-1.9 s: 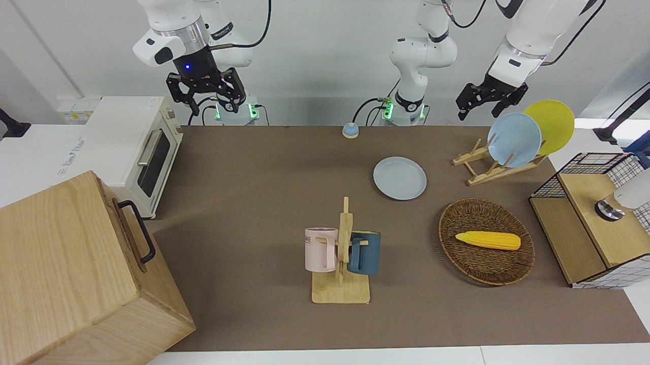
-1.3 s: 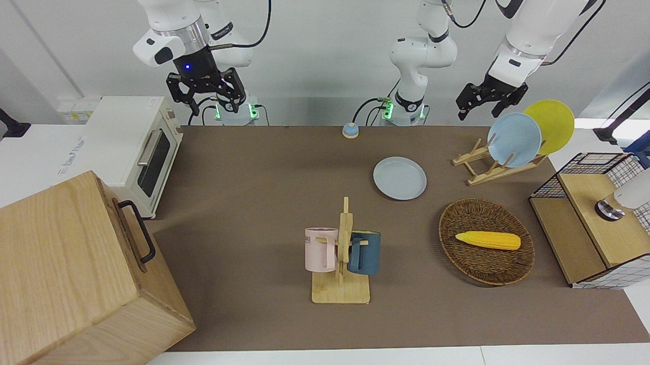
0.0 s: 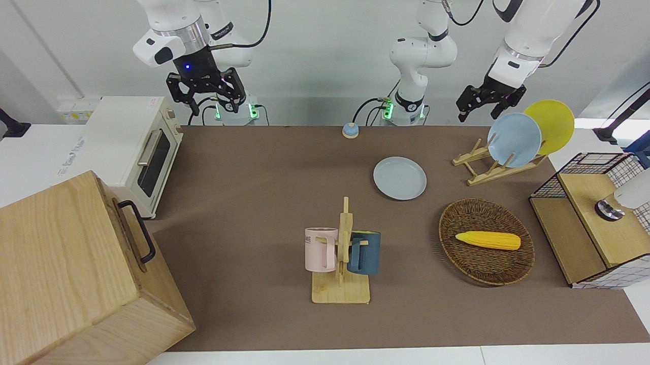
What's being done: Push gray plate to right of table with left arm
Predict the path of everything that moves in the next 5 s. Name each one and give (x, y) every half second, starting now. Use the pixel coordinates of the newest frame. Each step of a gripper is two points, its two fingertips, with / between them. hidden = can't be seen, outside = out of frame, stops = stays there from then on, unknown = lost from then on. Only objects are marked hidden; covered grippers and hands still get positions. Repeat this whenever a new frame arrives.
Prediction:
right gripper: (461, 122)/(494, 119) (455, 130)/(486, 127) (445, 147)/(474, 143) (434, 159)/(460, 156) (424, 166)/(448, 163) (418, 170)/(439, 167) (414, 171)/(433, 168) (411, 171)/(429, 169) (414, 172)/(424, 171) (417, 172)/(419, 172) (411, 172)/(413, 172)

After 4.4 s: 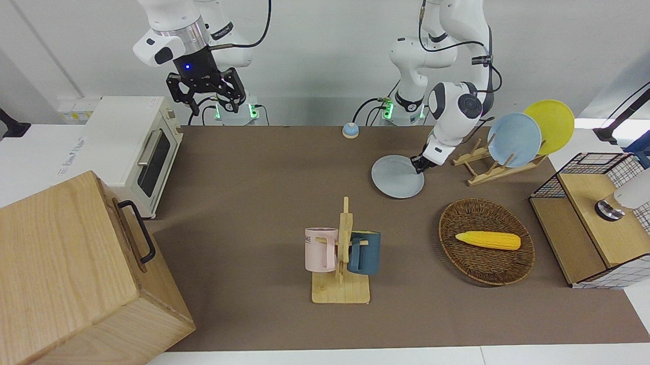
gray plate: (397, 176) (394, 176) (379, 176) (373, 176) (358, 177) (331, 177) (314, 175) (307, 175) (300, 175) (289, 175) (285, 178)
right gripper: (417, 172)/(419, 172) (414, 172)/(416, 172) (399, 172)/(401, 172) (393, 172)/(395, 172) (378, 172)/(380, 172) (352, 171)/(354, 171) (335, 169)/(337, 169) (328, 169)/(330, 169) (321, 169)/(323, 169) (311, 169)/(313, 169) (305, 173)/(310, 172)

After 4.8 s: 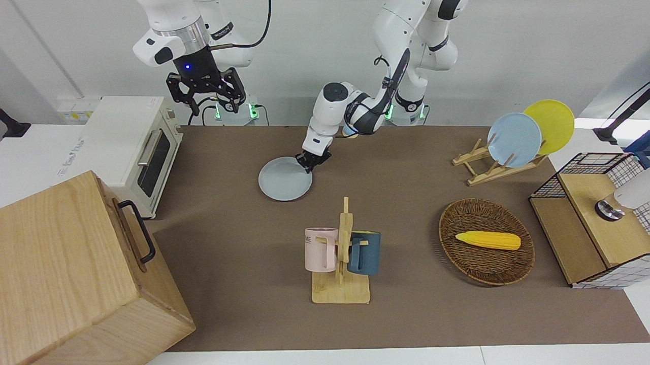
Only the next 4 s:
right gripper: (307, 172)/(309, 172) (303, 174)/(313, 172) (301, 173)/(325, 169) (322, 168)/(349, 164) (355, 169)/(382, 163) (386, 171)/(415, 166) (418, 154)/(447, 150) (444, 134)/(476, 130) (457, 115)/(491, 112)

